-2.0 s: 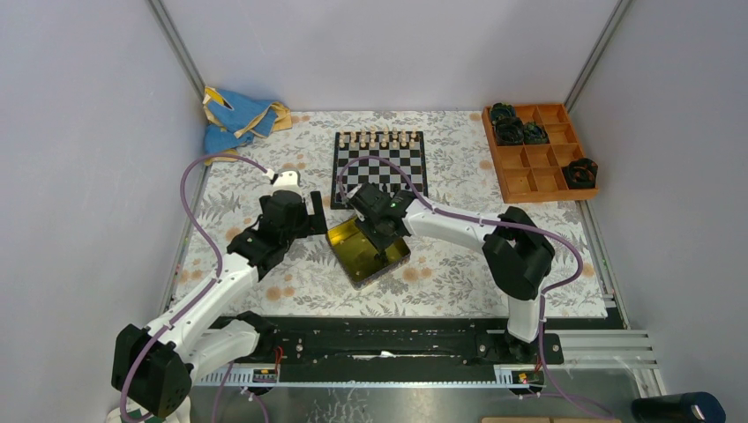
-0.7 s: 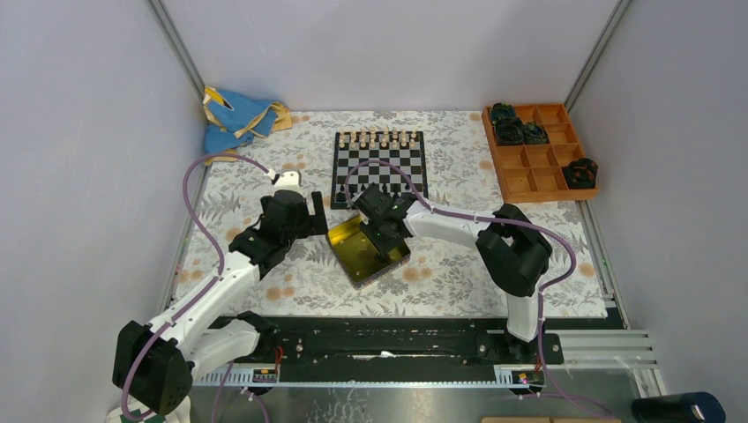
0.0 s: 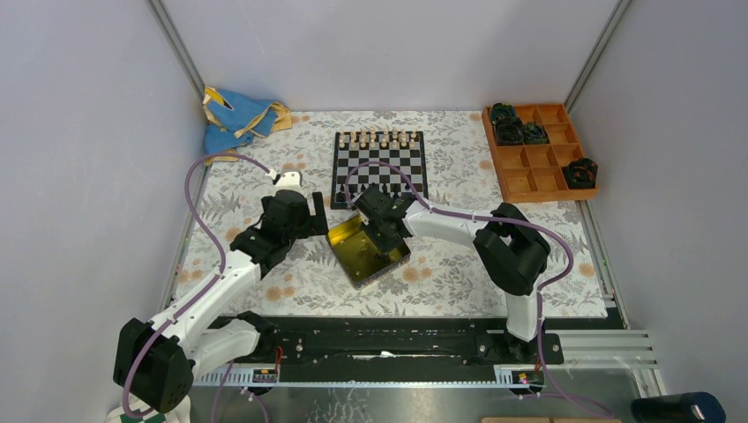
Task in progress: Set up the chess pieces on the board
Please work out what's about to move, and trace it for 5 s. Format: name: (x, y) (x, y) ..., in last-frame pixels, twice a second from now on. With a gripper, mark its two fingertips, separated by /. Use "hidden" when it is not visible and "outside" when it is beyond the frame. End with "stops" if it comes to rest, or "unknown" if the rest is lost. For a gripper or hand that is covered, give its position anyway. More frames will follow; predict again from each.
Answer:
robot's right gripper: (384, 250)/(386, 249) (382, 240)/(384, 238) (400, 200)/(402, 199) (416, 192)/(418, 192) (418, 192)/(421, 191) (419, 194)/(421, 194) (419, 196)/(421, 195) (416, 195)/(422, 193) (420, 199)/(431, 195) (383, 224)/(392, 218) (382, 248)/(392, 242)

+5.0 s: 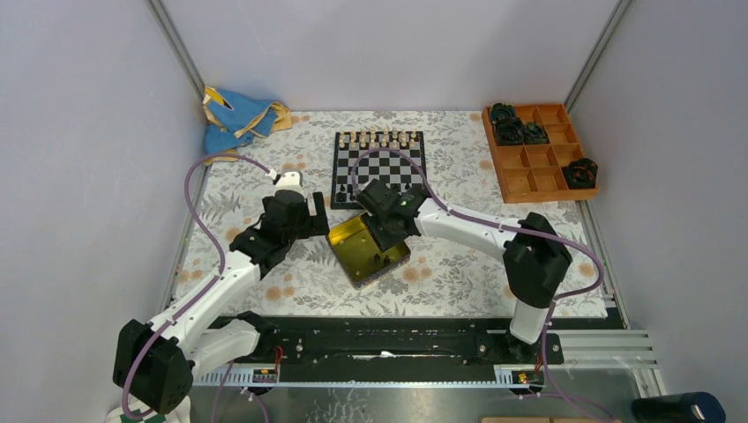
black chess pawn: (387, 259) (387, 259) (387, 259) (385, 250) hidden hidden hidden (407, 187) (407, 187) (407, 187) hidden
robot's right gripper: (382, 246)/(392, 240) (382, 255)/(392, 248) (384, 257)/(390, 253) (387, 250)/(387, 250) (379, 216)/(379, 216) (403, 196)/(403, 196) (409, 191)/(409, 191) stops

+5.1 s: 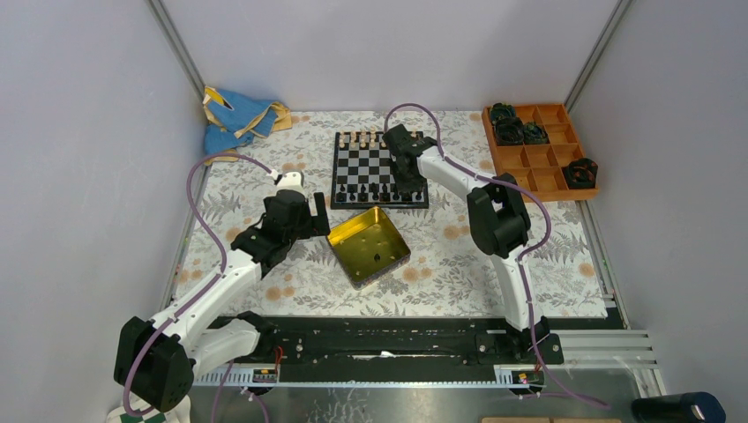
robot's right gripper: (405, 193)/(411, 191) (405, 183)/(411, 181) (374, 223)/(385, 216) (375, 249)/(387, 239) (372, 254)/(384, 244) (371, 256)/(381, 248) (374, 259)/(380, 253) (376, 256)/(377, 255) (377, 248)/(377, 248) (397, 197)/(397, 197) (416, 185)/(416, 185)

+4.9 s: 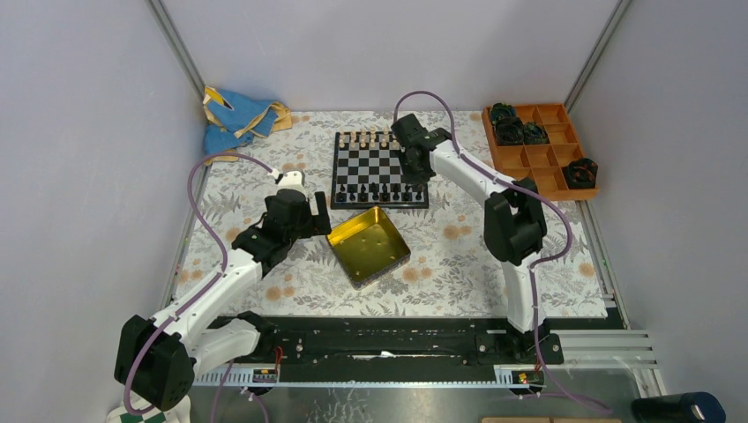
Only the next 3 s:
robot's left gripper: (296, 219)/(327, 217) (296, 220)/(328, 217) (296, 220)/(328, 217) (296, 220)/(328, 218) (296, 220)/(328, 218) (284, 217)/(316, 212) (263, 183)/(293, 171)
robot's right gripper: (415, 185)/(415, 185) (419, 184)/(419, 184) (419, 184)/(419, 184) (418, 186)/(421, 185) (417, 184)/(422, 183) (412, 166)/(434, 161) (442, 173)/(474, 169)

